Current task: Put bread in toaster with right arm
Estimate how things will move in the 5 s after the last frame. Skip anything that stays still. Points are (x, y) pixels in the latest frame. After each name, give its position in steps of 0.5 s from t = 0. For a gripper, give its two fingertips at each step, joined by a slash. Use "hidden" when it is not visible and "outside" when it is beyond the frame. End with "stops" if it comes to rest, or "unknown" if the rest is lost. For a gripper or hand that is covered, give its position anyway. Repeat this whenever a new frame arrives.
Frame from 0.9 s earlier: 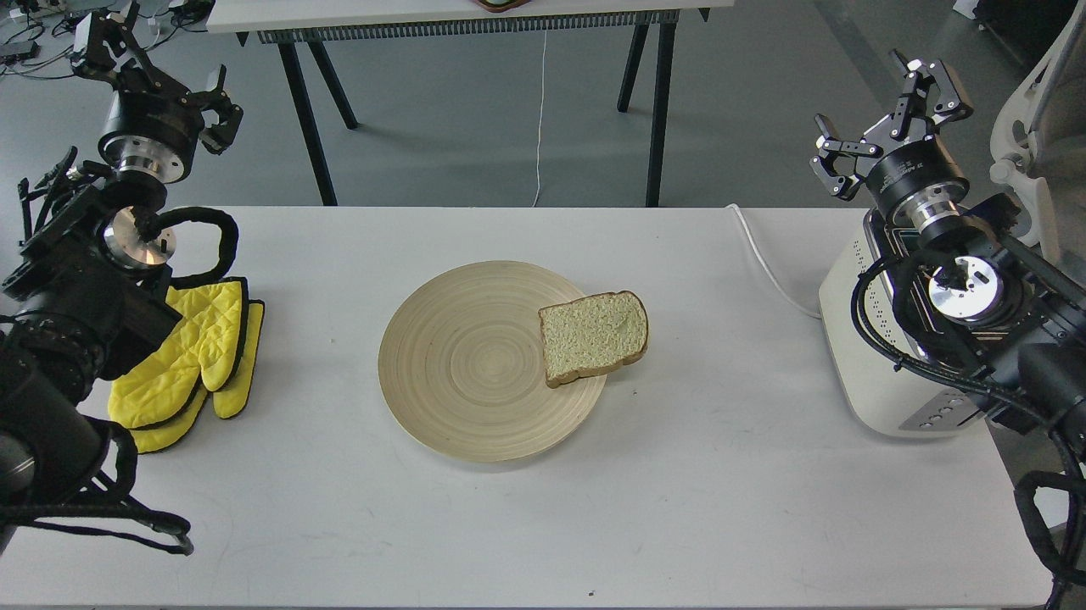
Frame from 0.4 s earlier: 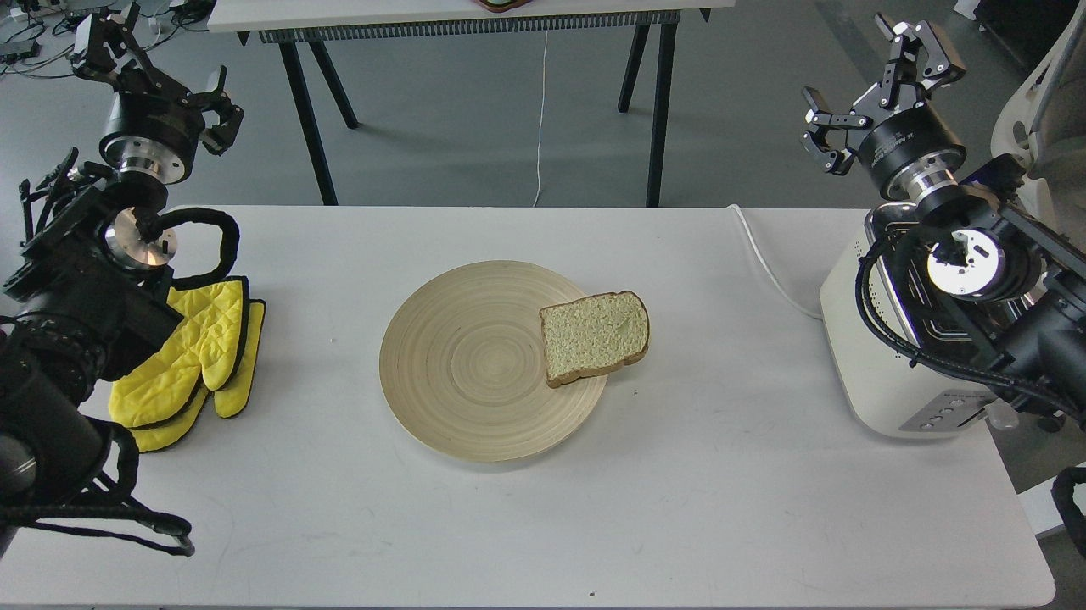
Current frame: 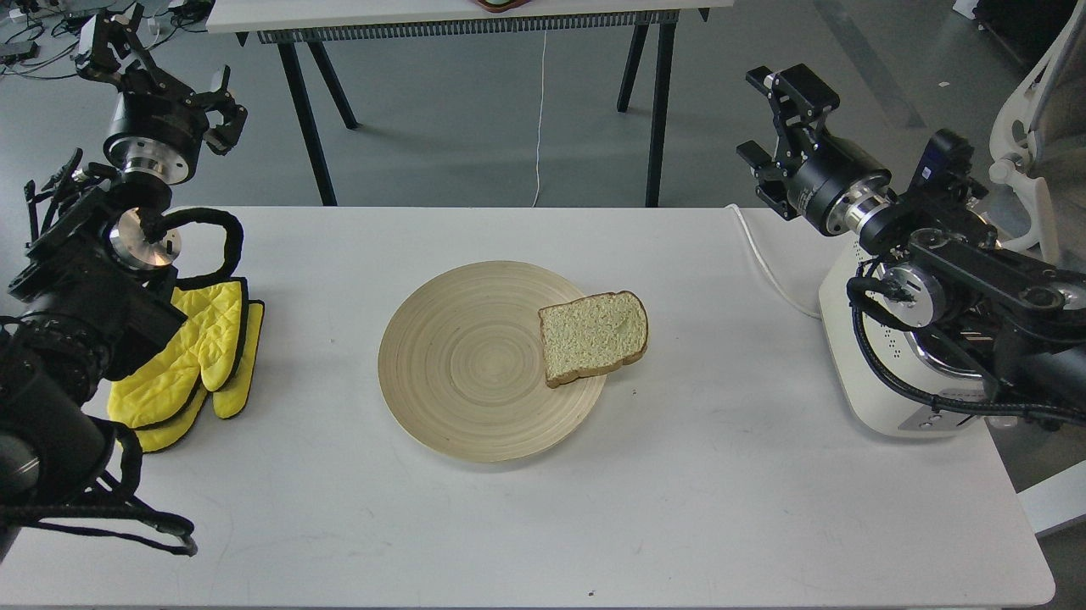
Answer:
slice of bread: (592, 337) (592, 337) (592, 337) (592, 337) (590, 339) (627, 292) (770, 244) (946, 236) (982, 247) (948, 272) (932, 281)
robot's right gripper: (764, 69)/(751, 134) (685, 241)/(708, 274) (648, 298)/(668, 320) (635, 306)/(652, 322) (626, 321)/(628, 322) (644, 280)/(645, 281) (823, 188)/(825, 189) (1010, 190)/(1013, 190) (1033, 207)/(1037, 208) (958, 252)/(994, 259) (945, 175)/(1003, 200)

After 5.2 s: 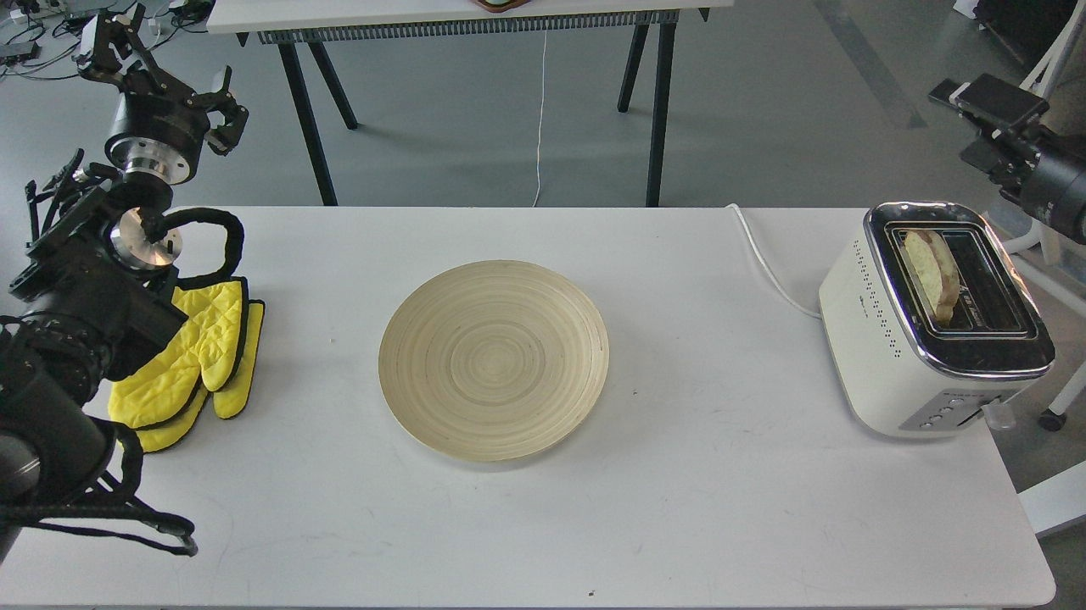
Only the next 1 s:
robot's right gripper: (947, 82)/(974, 140) outside/(843, 55) (894, 14)/(817, 72)

